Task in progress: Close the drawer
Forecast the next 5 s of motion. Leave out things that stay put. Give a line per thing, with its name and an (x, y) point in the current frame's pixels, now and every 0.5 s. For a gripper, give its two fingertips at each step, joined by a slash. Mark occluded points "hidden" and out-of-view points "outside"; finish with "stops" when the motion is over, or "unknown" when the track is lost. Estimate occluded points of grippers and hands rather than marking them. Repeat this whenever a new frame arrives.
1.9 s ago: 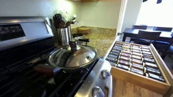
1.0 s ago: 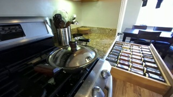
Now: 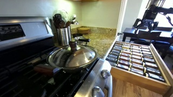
wooden spice drawer: (137, 64) (137, 64) (137, 64) (137, 64) (137, 64) (137, 64) (137, 64) (137, 64) (137, 64) (135, 64) (129, 63)
gripper: (147, 35)/(136, 34) (147, 37)/(135, 35) (150, 42)/(138, 40) (155, 50)/(142, 49) (156, 51)/(143, 50) (163, 54)/(150, 53) (168, 58)/(155, 57) (162, 62)/(150, 60) (161, 63)/(149, 60) (159, 62)/(148, 59) (150, 59)/(141, 56)

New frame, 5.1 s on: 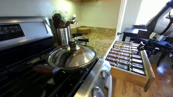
wooden spice drawer: (128, 63) (124, 62) (123, 62) (123, 62) (123, 62) (121, 61) (118, 60) (114, 59) (110, 57) (108, 57) (107, 57)
gripper: (147, 58)/(138, 55) (138, 52)/(129, 49) (148, 54)/(140, 52) (153, 55)/(150, 54) (145, 60)/(145, 60) (140, 61)/(139, 61) (134, 59)/(134, 59) (126, 57)/(126, 57) (120, 57)/(119, 57) (115, 57)/(114, 57) (112, 57)/(112, 57)

